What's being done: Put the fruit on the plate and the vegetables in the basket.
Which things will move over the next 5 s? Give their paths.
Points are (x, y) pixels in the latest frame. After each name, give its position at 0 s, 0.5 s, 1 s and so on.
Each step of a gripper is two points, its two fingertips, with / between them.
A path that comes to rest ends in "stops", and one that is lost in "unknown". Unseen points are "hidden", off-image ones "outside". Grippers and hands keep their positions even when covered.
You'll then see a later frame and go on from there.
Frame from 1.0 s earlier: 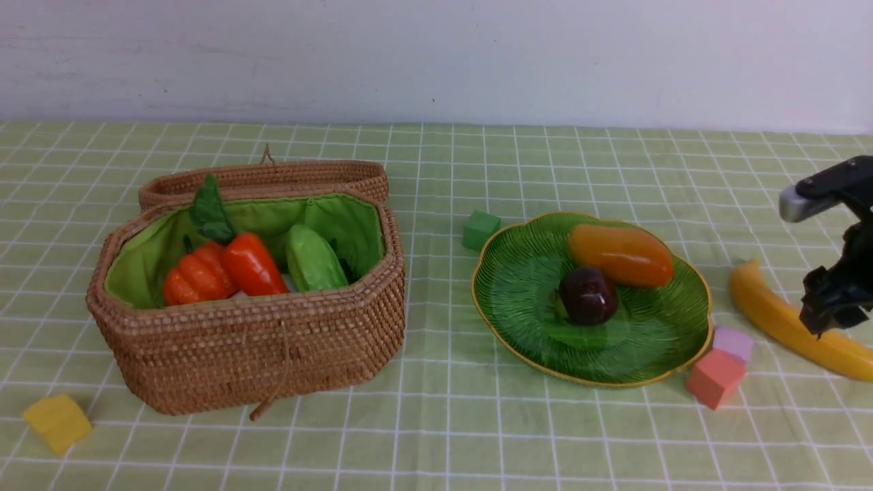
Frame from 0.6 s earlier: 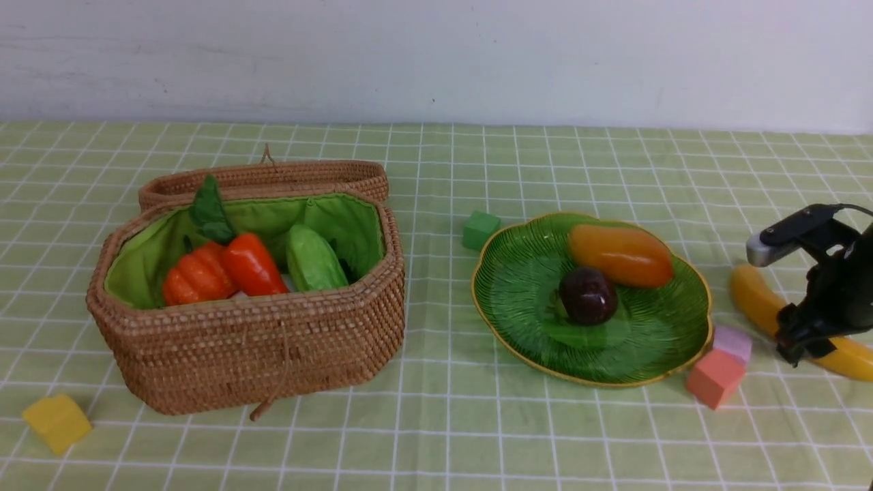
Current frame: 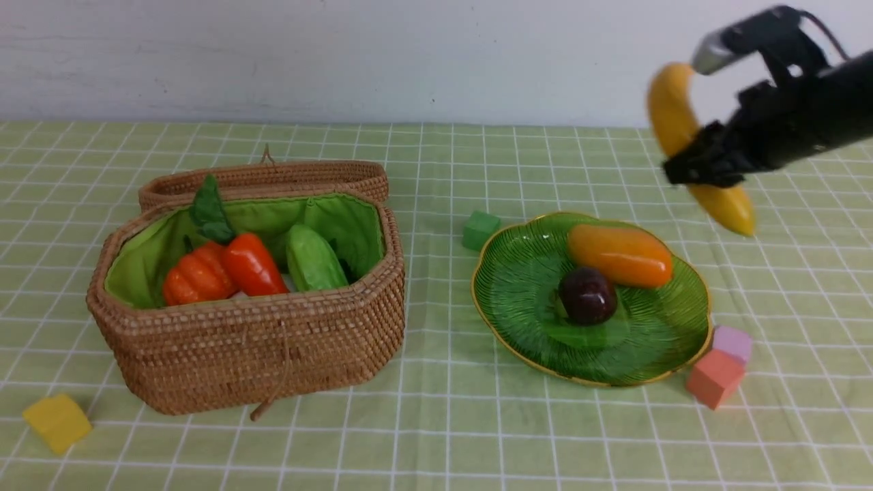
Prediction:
yellow banana: (693, 151) (548, 284) (565, 325) stops
robot's right gripper: (669, 177)/(692, 162) (530, 303)/(546, 282) (543, 277)/(582, 233) (770, 220)/(773, 218) outside outside outside stops

